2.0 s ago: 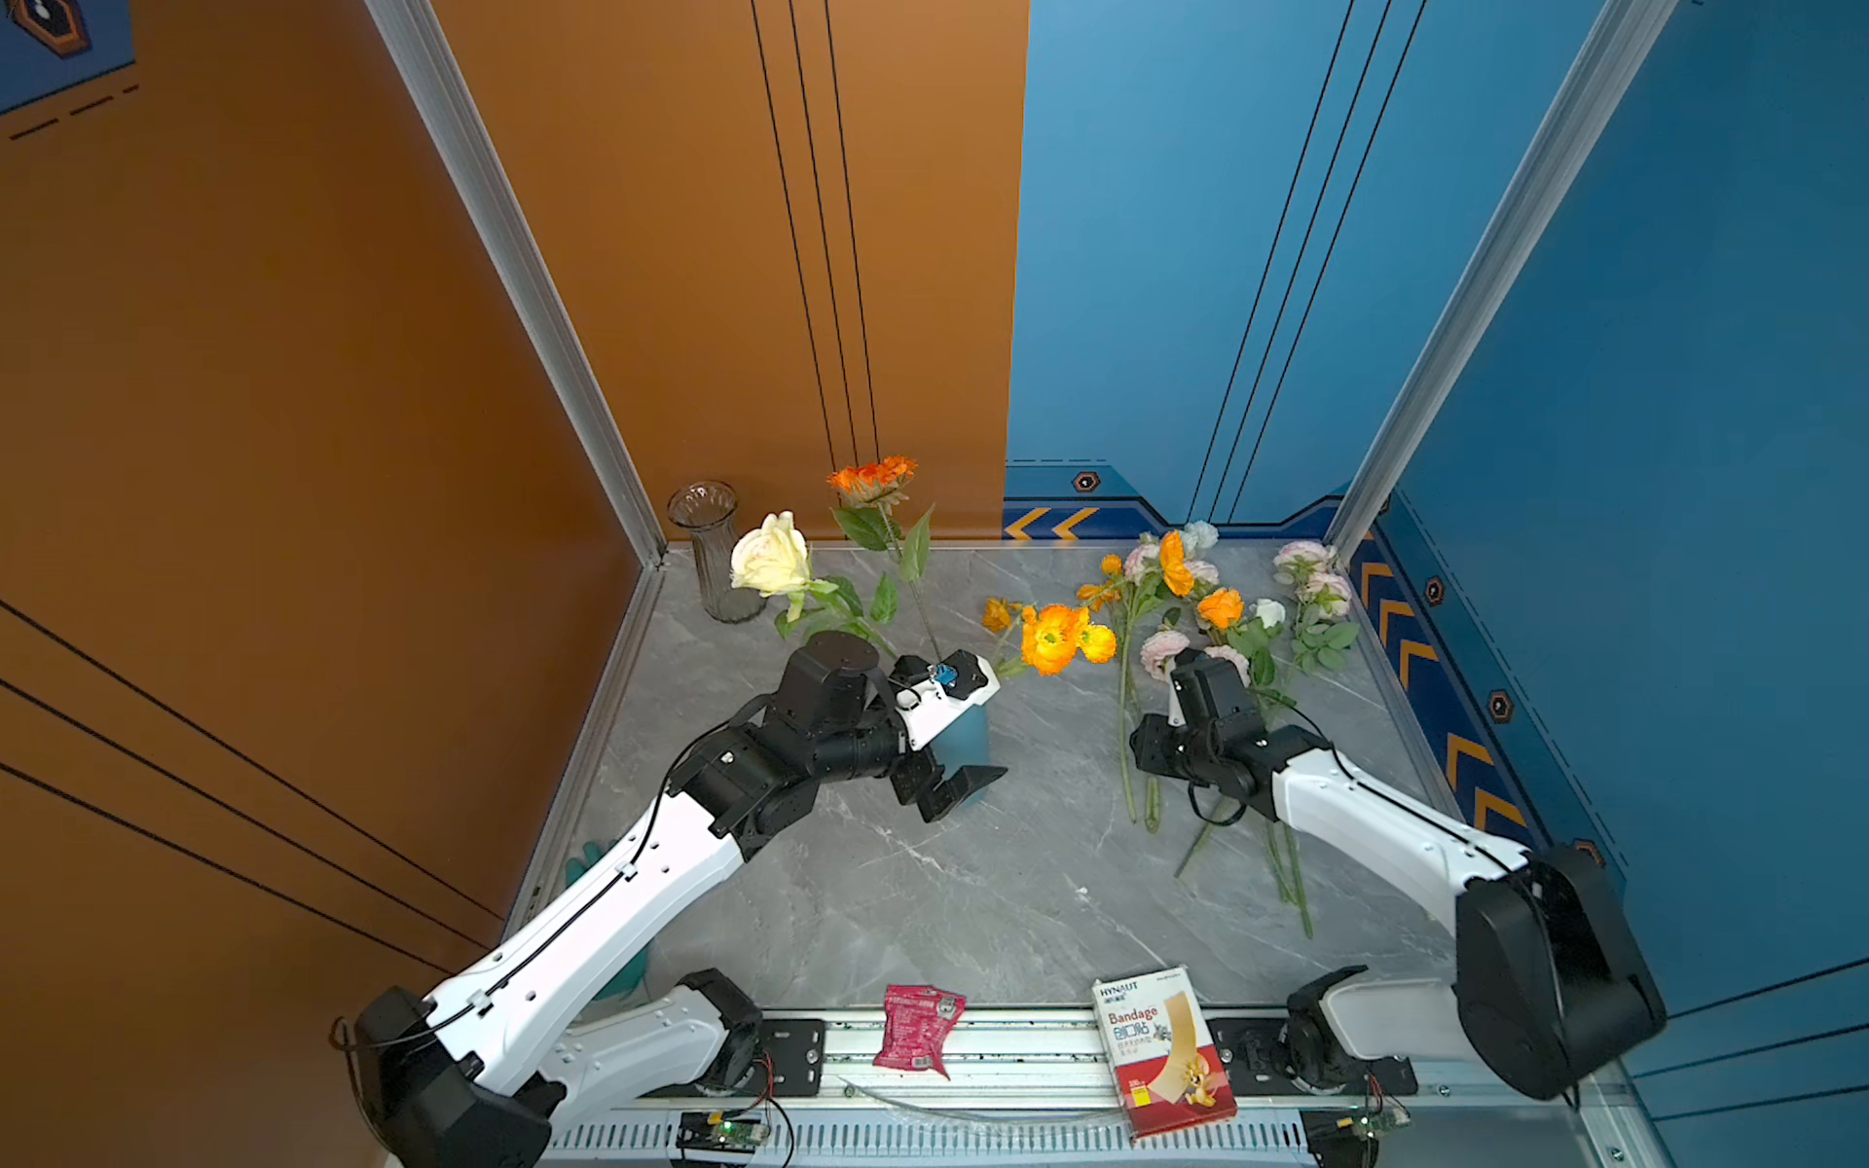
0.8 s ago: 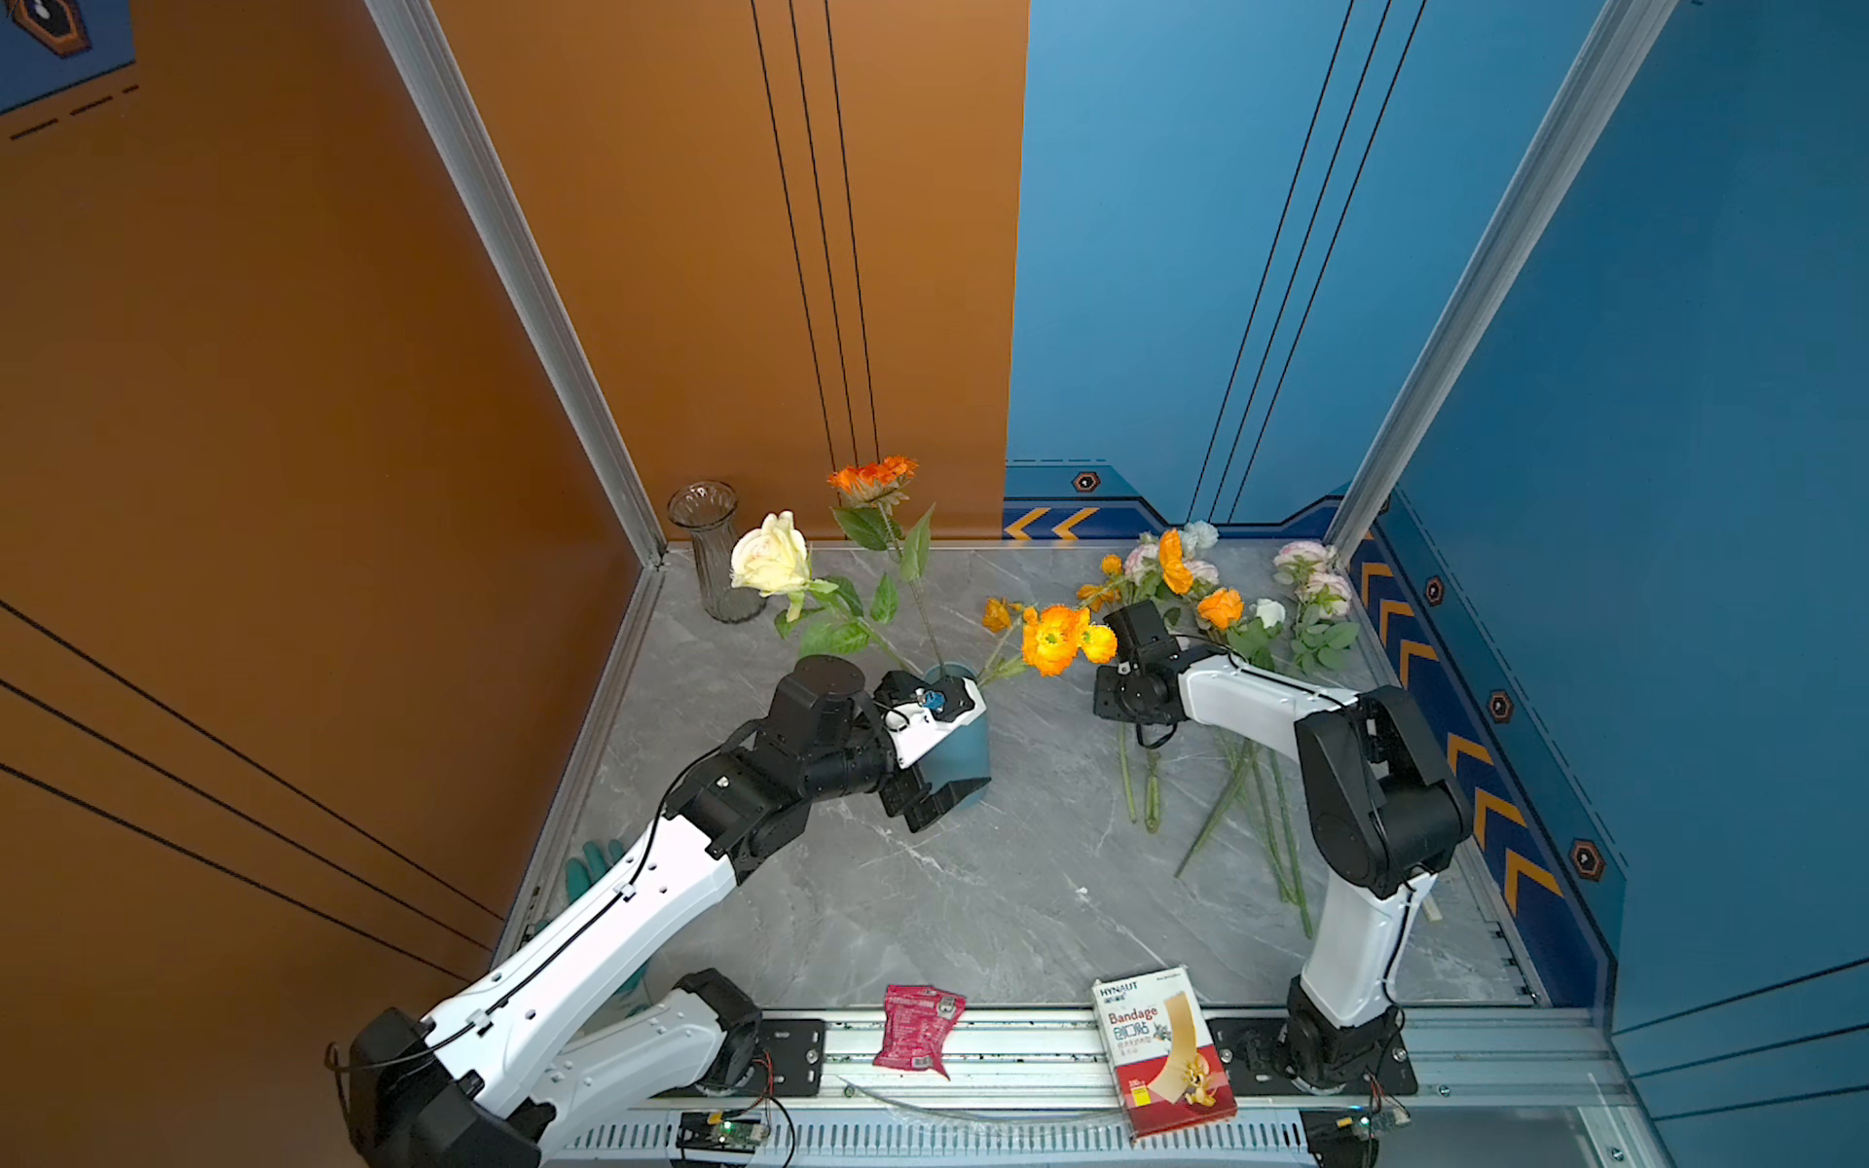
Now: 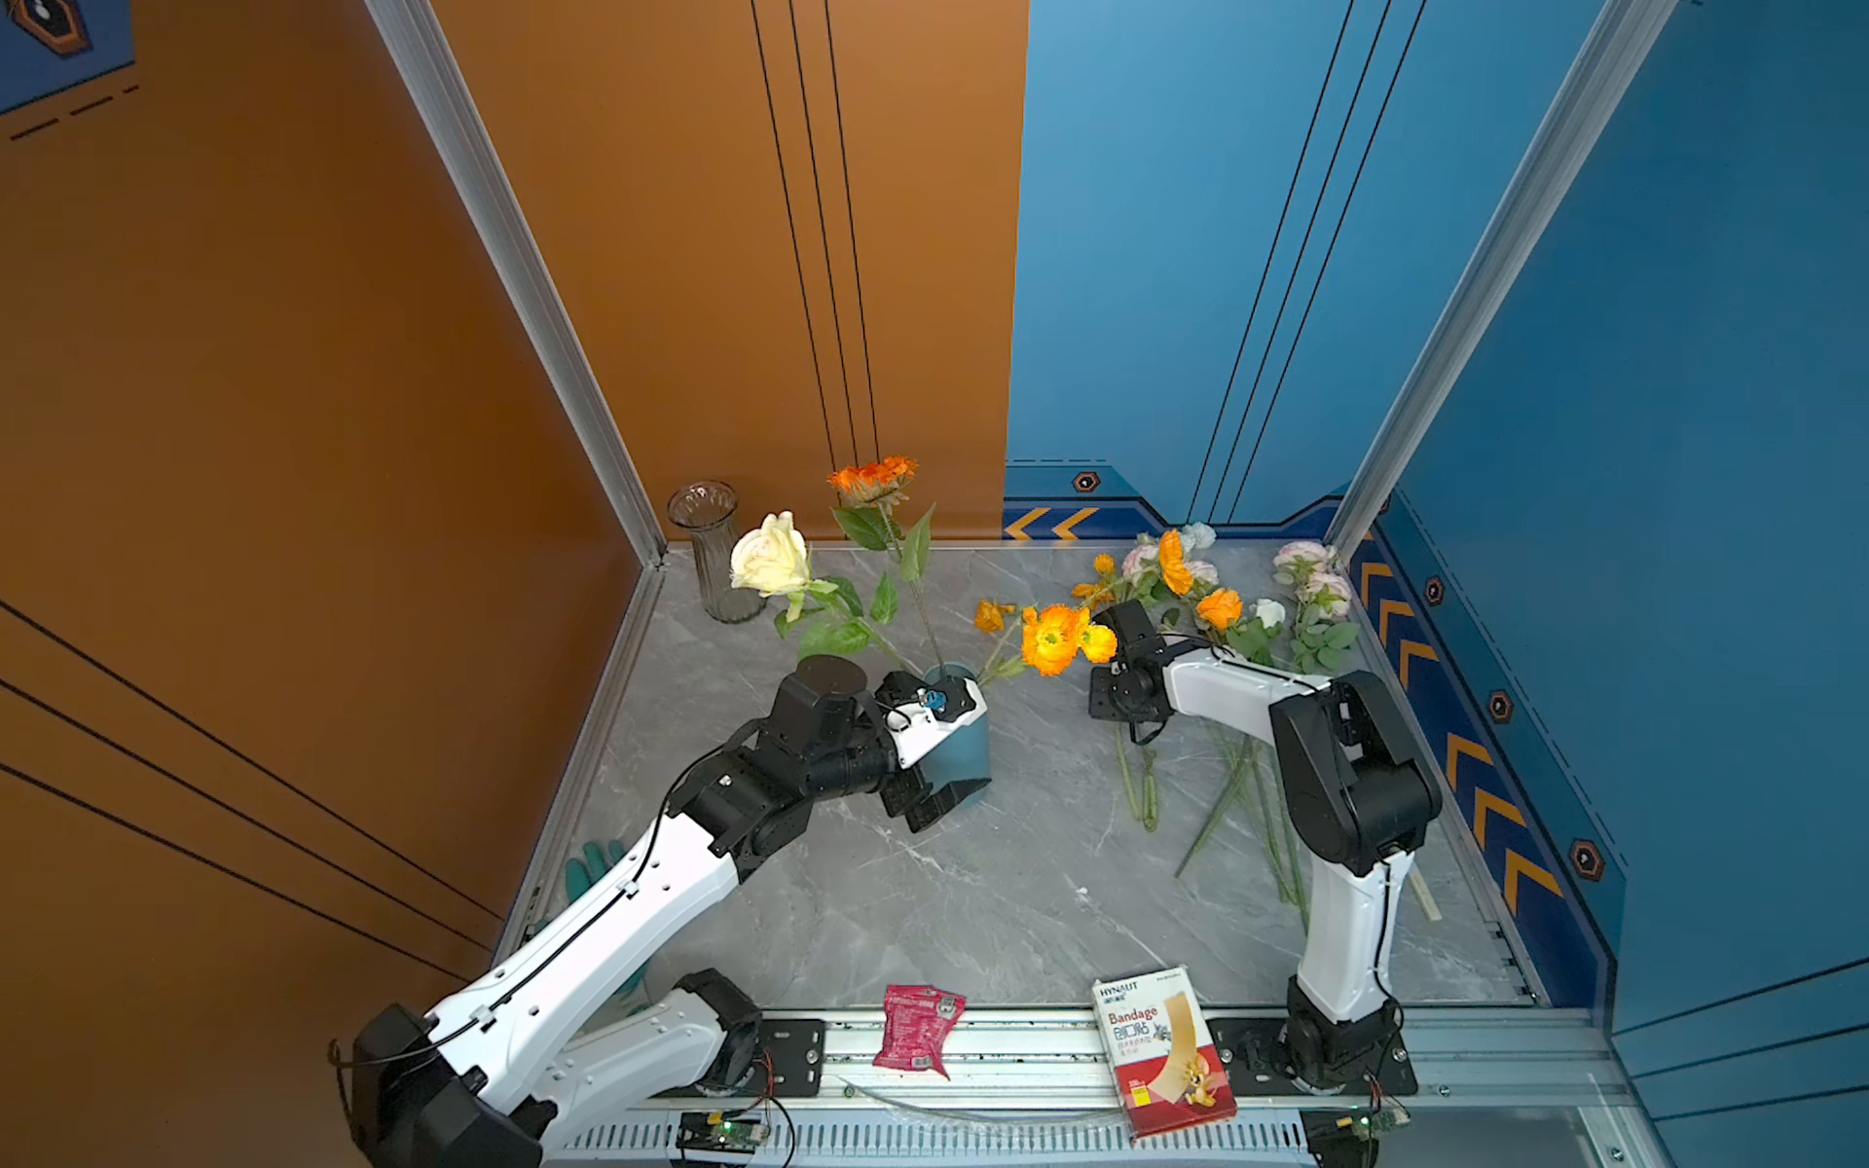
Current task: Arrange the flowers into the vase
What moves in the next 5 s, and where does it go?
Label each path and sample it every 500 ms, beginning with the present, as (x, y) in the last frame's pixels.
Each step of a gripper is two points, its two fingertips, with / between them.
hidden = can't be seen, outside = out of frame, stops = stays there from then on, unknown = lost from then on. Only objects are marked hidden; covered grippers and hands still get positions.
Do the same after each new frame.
white ranunculus flower stem: (1168, 642) (1155, 622) (1157, 587) (1226, 485) (1200, 429) (1267, 357) (1355, 279) (1225, 291) (927, 331) (854, 302) (833, 296)
robot's left gripper: (948, 699)/(985, 780) (944, 695)/(982, 778) (938, 690)/(977, 774) (934, 688)/(975, 771) (933, 687)/(974, 771) (909, 684)/(956, 772) (868, 711)/(922, 798) (873, 657)/(926, 728) (939, 573)/(975, 613) (975, 579)/(992, 597) (979, 589)/(983, 593)
robot's right gripper: (1112, 703)/(1117, 704) (1119, 676)/(1122, 676) (1146, 654)/(1148, 655) (1193, 553)/(1194, 554) (1163, 538)/(1164, 539) (1197, 552)/(1201, 552) (1251, 556)/(1255, 556) (1196, 635)/(1199, 631) (1010, 686)/(1013, 682) (986, 663)/(989, 659) (974, 689)/(1031, 612)

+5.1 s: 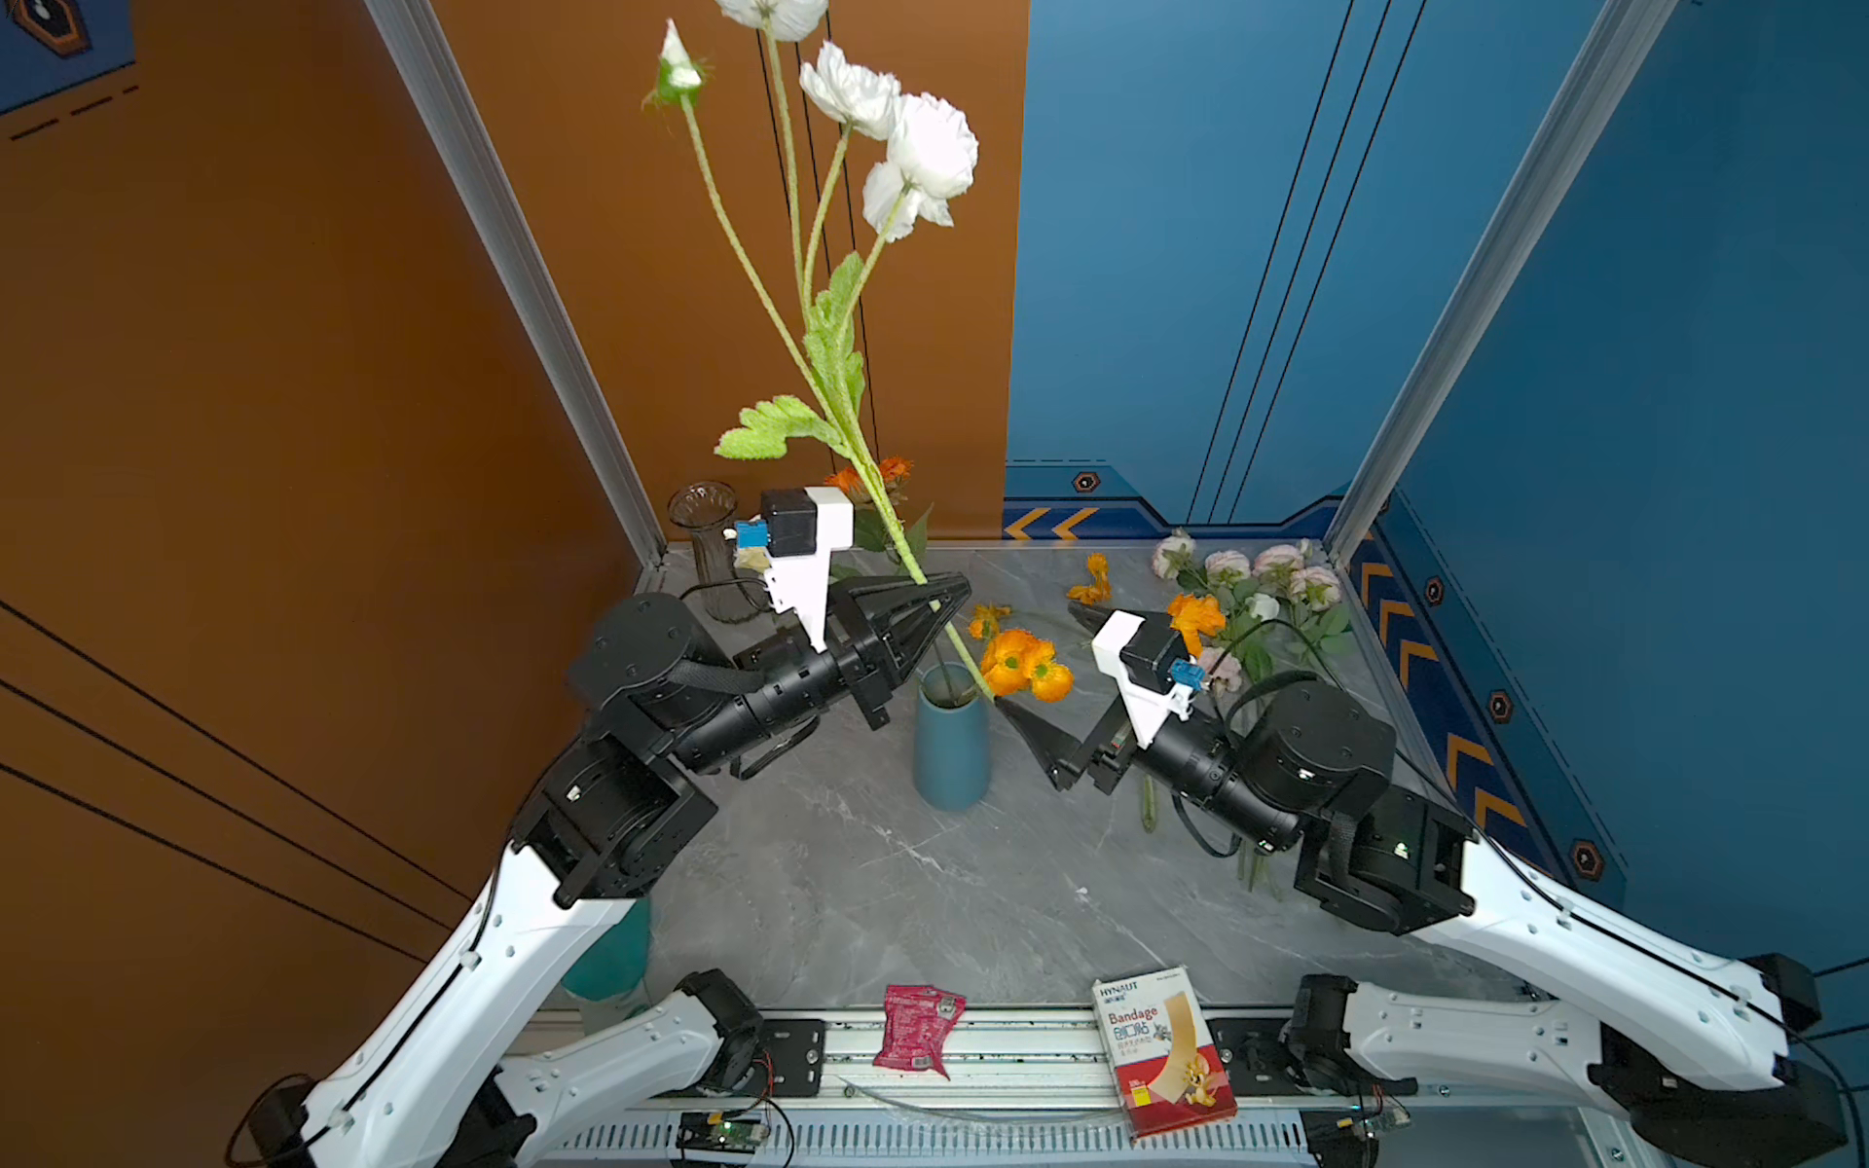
white ranunculus flower stem: (829, 295) (789, 321) (850, 327) (961, 380) (996, 447) (1029, 481) (1062, 515) (1095, 549) stops
orange poppy flower stem: (1098, 660) (1098, 660) (1098, 660) (1098, 660) (1098, 660) (1098, 660) (1098, 660) (1098, 660) (1098, 660) (1095, 663) (1154, 622)
robot's left gripper: (962, 581)/(966, 585) (893, 598)/(898, 603) (919, 568)/(924, 572) (957, 574)/(963, 577) (973, 627)/(978, 629) (966, 633)/(993, 650) (946, 643)/(995, 686) (881, 694)/(946, 769) (905, 738)/(960, 810) (909, 741)/(963, 814) (904, 685)/(969, 750)
robot's right gripper: (997, 699)/(1067, 611) (1092, 773)/(1158, 695) (1093, 834)/(1155, 780) (1100, 808)/(1160, 766) (1126, 753)/(1193, 740) (1145, 741)/(1211, 739) (1161, 737)/(1224, 746) (1143, 734)/(1179, 739) (1103, 698)/(1130, 702) (1116, 703)/(1118, 703) (1172, 661)/(1174, 663)

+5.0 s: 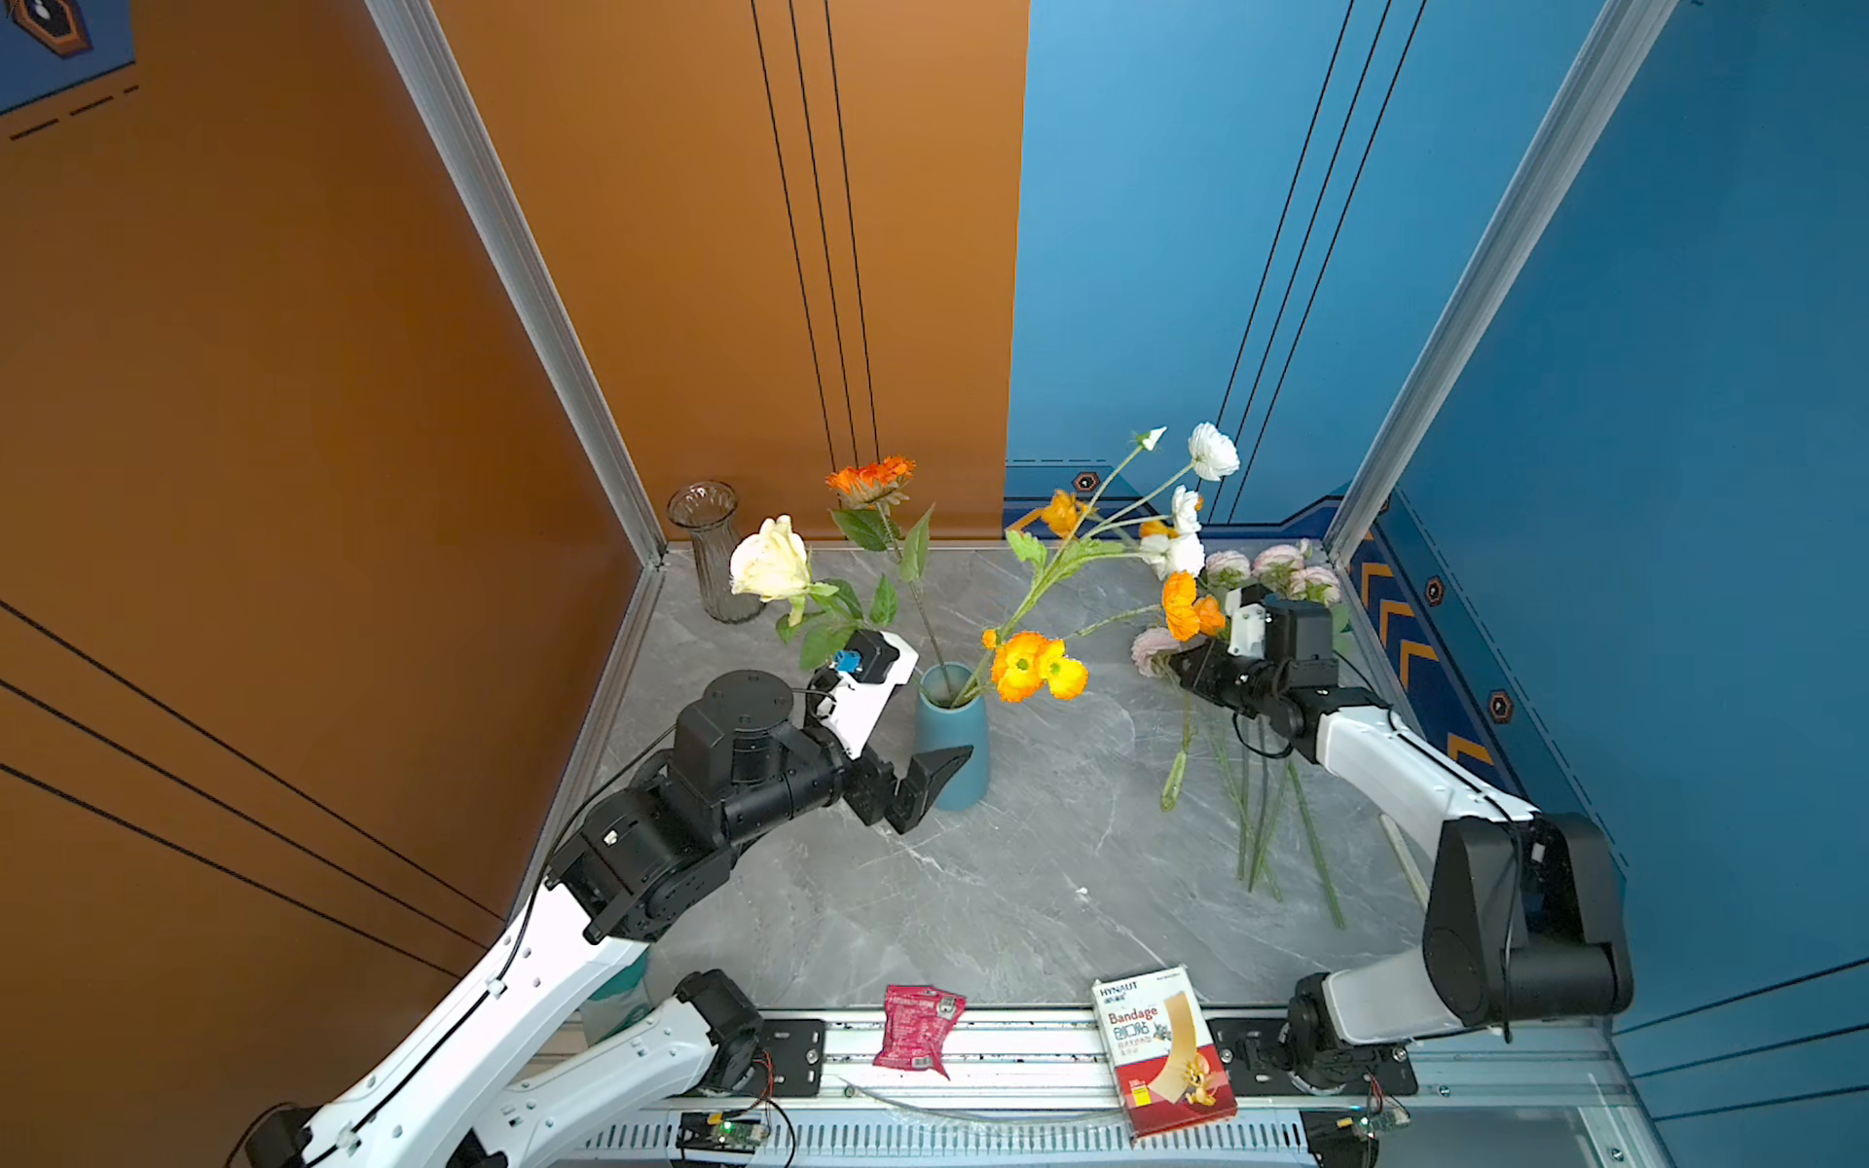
orange poppy flower stem: (1154, 622) (1343, 511) (1365, 466) (1287, 461) (1267, 458) (1083, 413) (899, 367) (715, 321) (864, 453) (835, 467) (873, 531)
robot's left gripper: (904, 685)/(969, 750) (930, 566)/(1003, 626) (1155, 567)/(1219, 639) (1235, 547)/(1289, 595) (1275, 558)/(1315, 591) (1306, 576)/(1312, 581) (1306, 549)/(1311, 555) (1012, 420)/(1021, 428) (956, 531)/(963, 535) (950, 530)/(957, 533) (962, 591)/(967, 593)
robot's right gripper: (1172, 661)/(1174, 663) (1306, 601)/(1308, 603) (1305, 584)/(1308, 584) (1275, 597)/(1279, 596) (1262, 595)/(1265, 594) (1253, 597)/(1257, 595) (1232, 638)/(1305, 606) (1209, 682)/(1272, 636) (1122, 745)/(1166, 702) (1064, 798)/(1102, 749) (1026, 808)/(1063, 757)

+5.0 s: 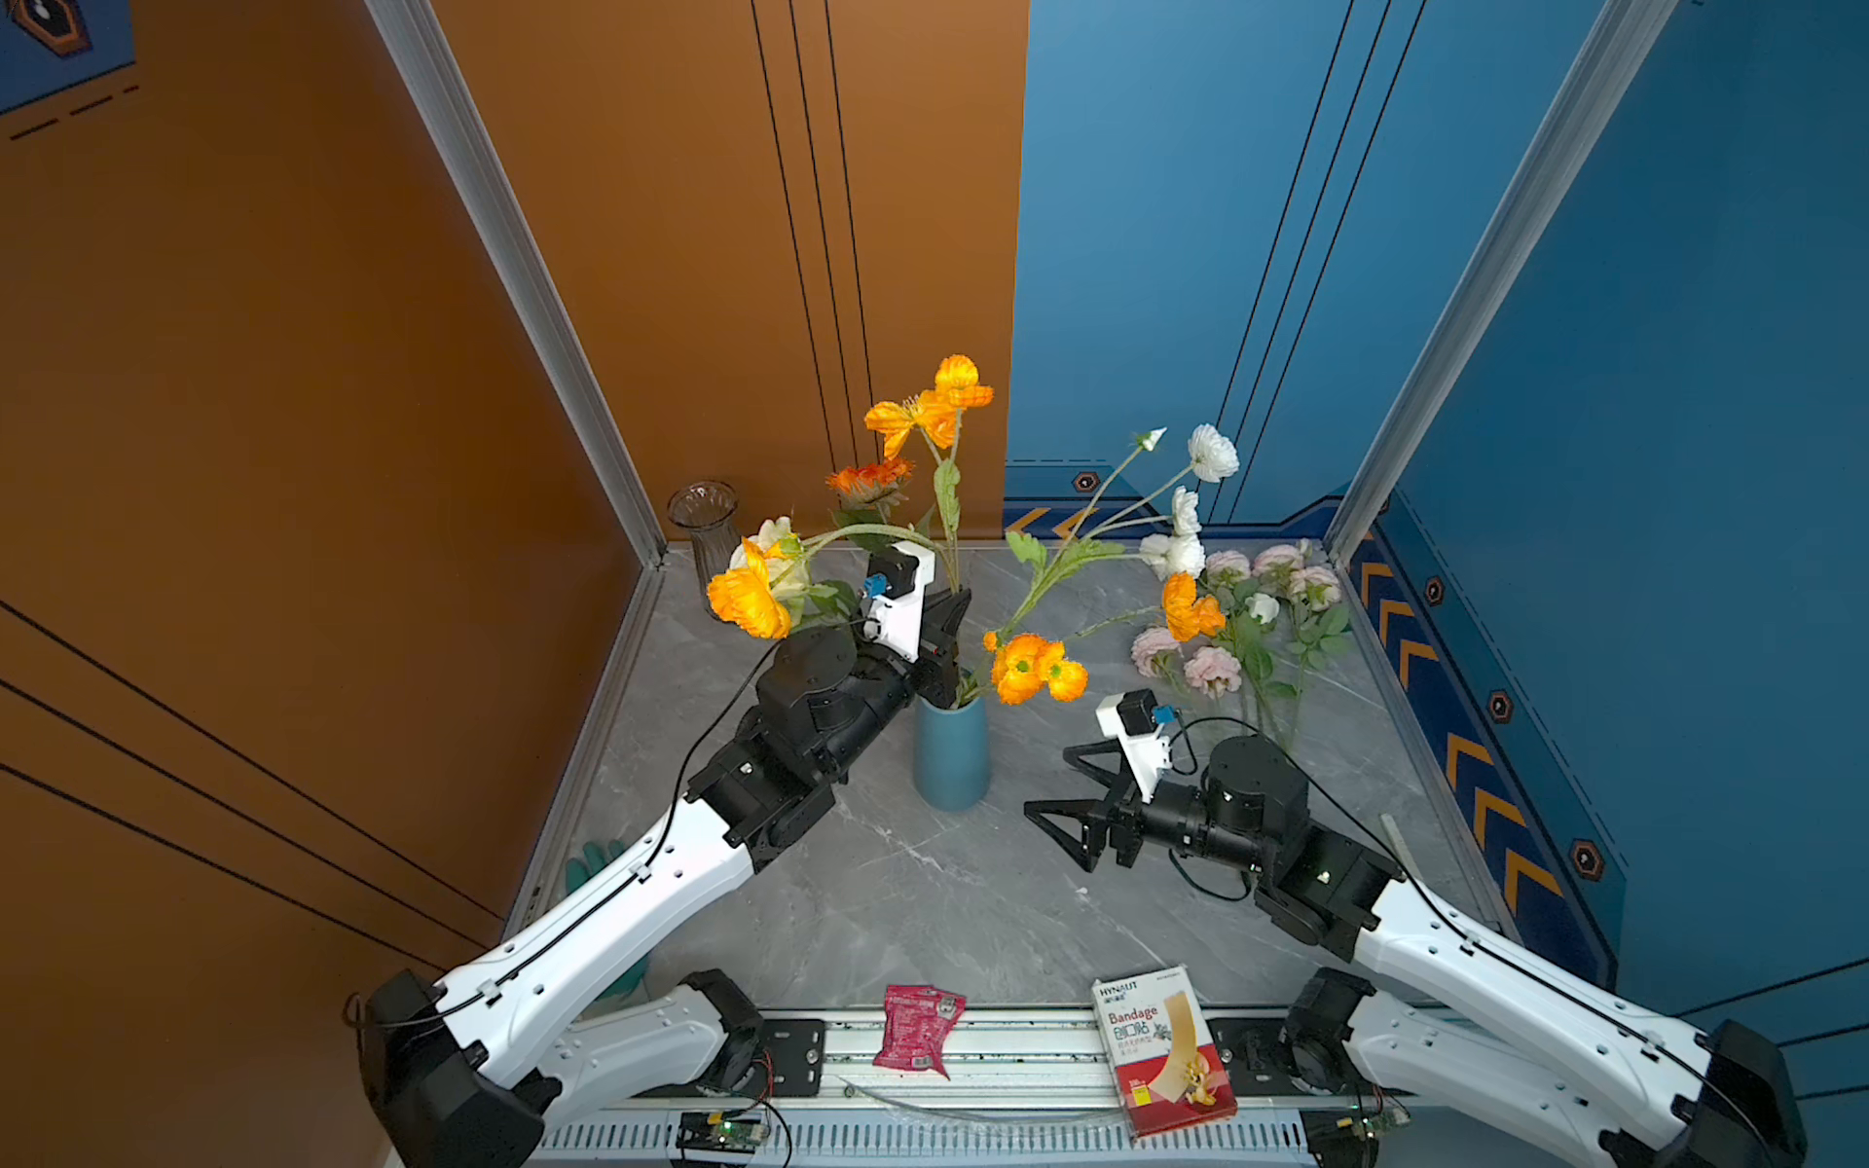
white ranunculus flower stem: (1095, 546) (1096, 547) (1093, 544) (1095, 546) (1095, 546) (1095, 546) (1107, 546) (1126, 505) (1130, 402) stops
orange poppy flower stem: (873, 531) (886, 579) (902, 616) (902, 616) (902, 616) (902, 616) (912, 611) (933, 566) (952, 471) (1026, 477) (1065, 478)
blue ceramic vase: (952, 736) (952, 736) (952, 736) (952, 736) (952, 736) (952, 736) (959, 734) (973, 685) (983, 573) (988, 553) (989, 554)
robot's left gripper: (962, 591)/(967, 593) (956, 642)/(972, 651) (930, 658)/(971, 679) (899, 706)/(973, 746) (886, 738)/(960, 772) (909, 705)/(981, 734) (938, 681)/(997, 705) (974, 648)/(1028, 681) (967, 505)/(1021, 527) stops
robot's right gripper: (1026, 808)/(1063, 757) (1010, 814)/(1047, 762) (1007, 814)/(1043, 762) (995, 811)/(1032, 761) (993, 811)/(1030, 760) (996, 813)/(1034, 764) (993, 811)/(1030, 765) (1008, 744)/(1046, 708) (1048, 704)/(1093, 677) (1065, 718)/(1112, 688) (1069, 723)/(1117, 694)

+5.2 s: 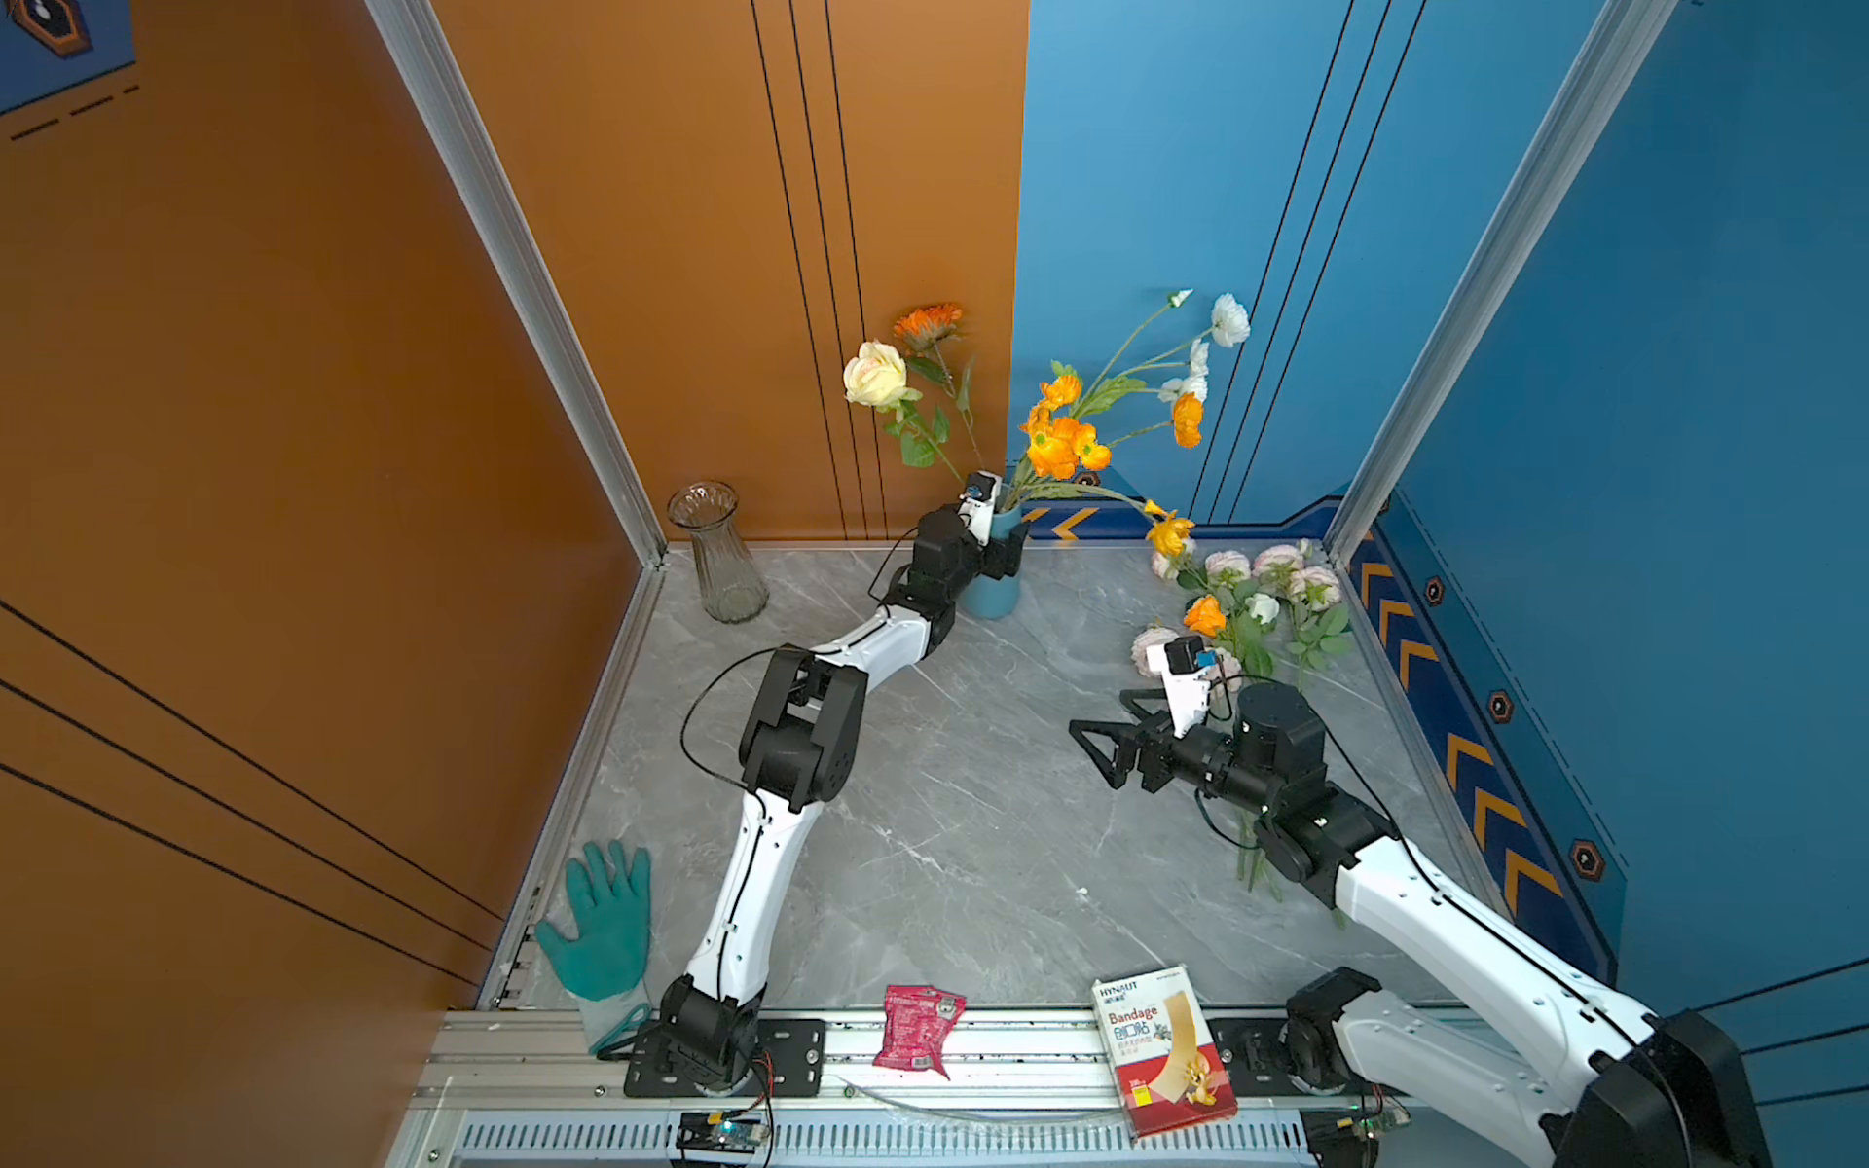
robot's left gripper: (977, 499)/(1026, 518) (970, 498)/(1020, 515) (968, 501)/(1017, 518) (964, 498)/(1022, 518) (956, 517)/(1015, 536) (913, 570)/(976, 588) (746, 565)/(820, 558) (684, 540)/(755, 527) (671, 533)/(738, 521) (678, 520)/(743, 511) (696, 511)/(740, 505)
robot's right gripper: (1072, 726)/(1120, 698) (1072, 728)/(1120, 700) (1073, 729)/(1121, 701) (1074, 729)/(1123, 702) (1073, 730)/(1122, 704) (1067, 735)/(1115, 709) (992, 729)/(1043, 699) (933, 703)/(985, 676) (920, 711)/(969, 683) stops

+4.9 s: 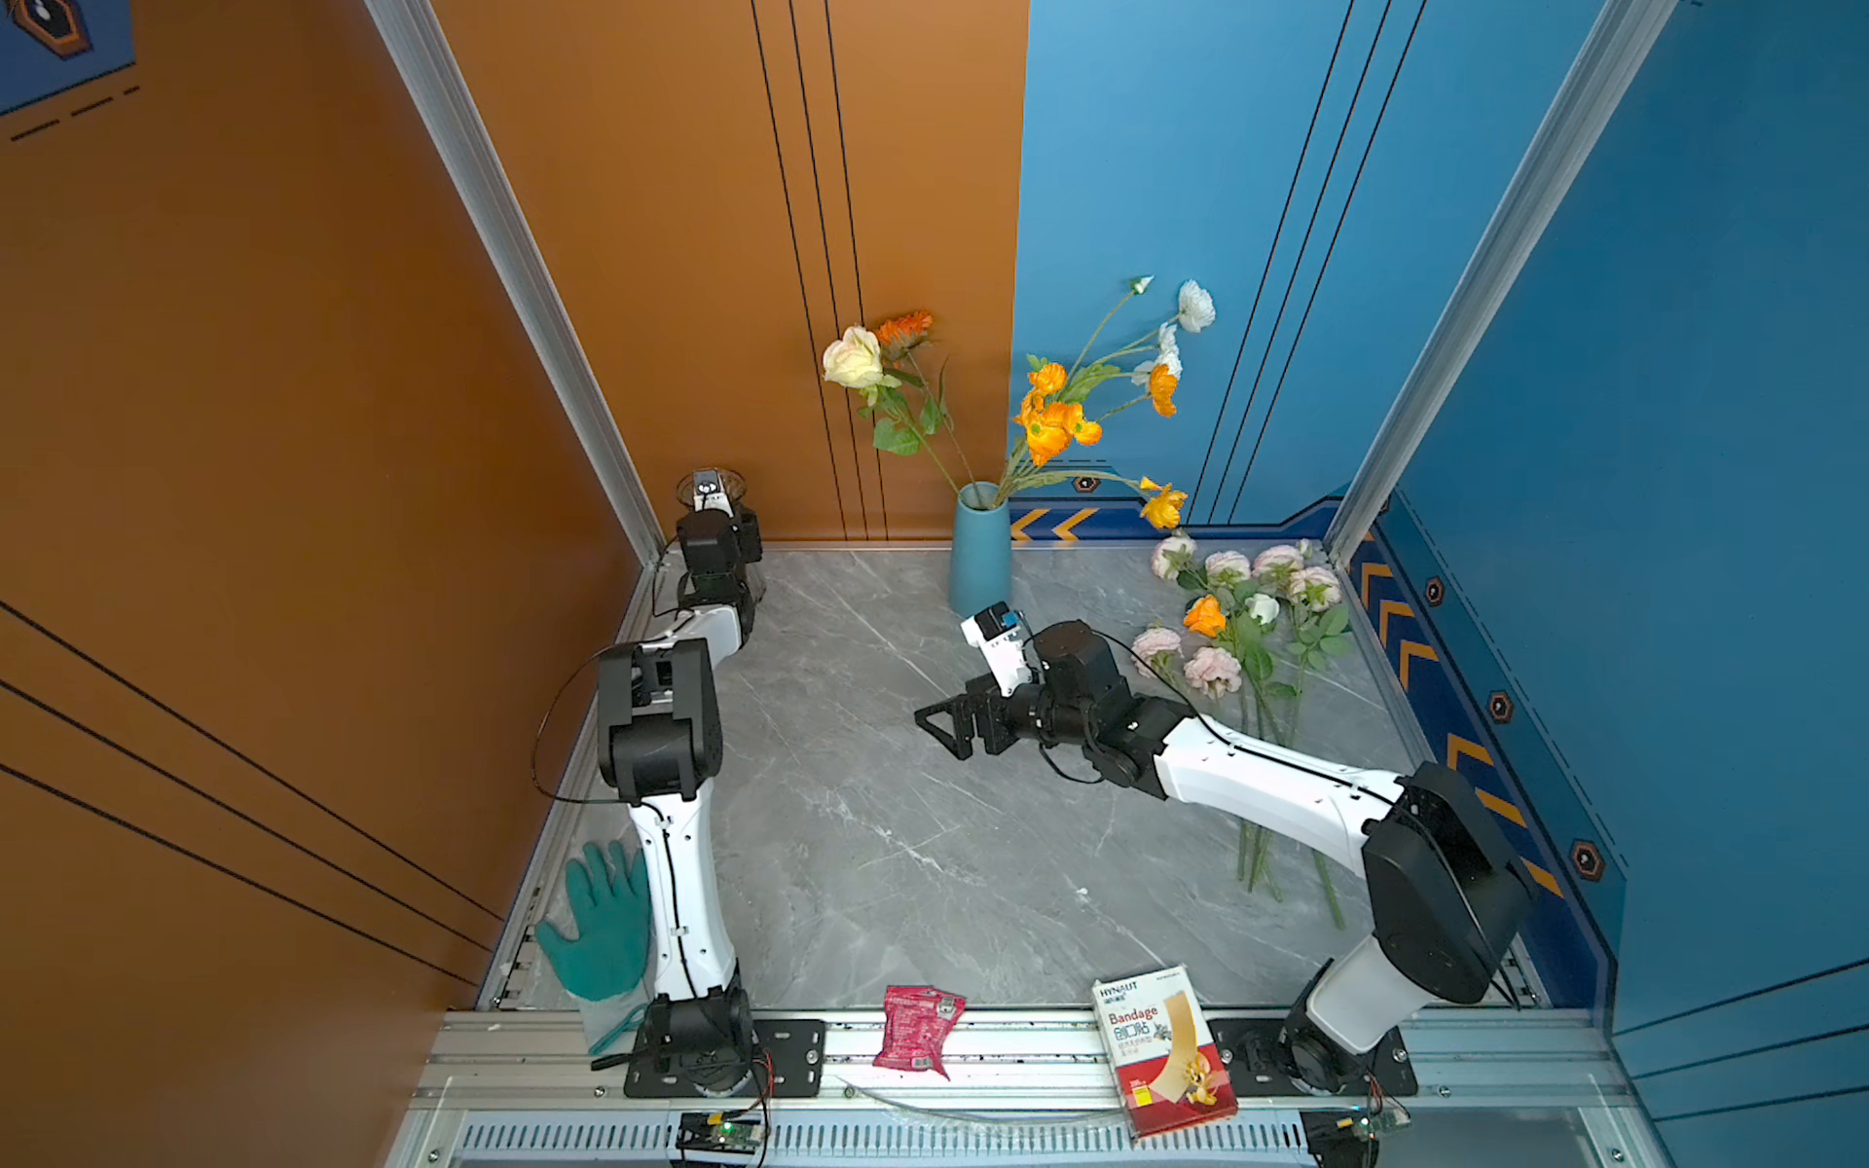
clear glass vase: (724, 540) (751, 561) (899, 618) (1010, 700) (1017, 717) (1024, 734) stops
robot's left gripper: (696, 511)/(738, 505) (724, 527)/(768, 525) (917, 565)/(962, 582) (1007, 658)/(1047, 687) (1017, 675)/(1057, 706) (1021, 695)/(1059, 727) (1011, 683)/(1070, 732) (994, 717)/(1048, 771) (1004, 690)/(1046, 774) (1064, 735)/(1074, 823) (1060, 758)/(1068, 846)
robot's right gripper: (918, 717)/(966, 688) (922, 726)/(969, 697) (1015, 714)/(1067, 691) (1072, 755)/(1128, 739) (1072, 757)/(1128, 741) (1072, 761)/(1128, 746) (1071, 764)/(1127, 750) (1121, 730)/(1179, 734) (1197, 741)/(1251, 756) (1214, 786)/(1244, 791) (1221, 783)/(1234, 785)

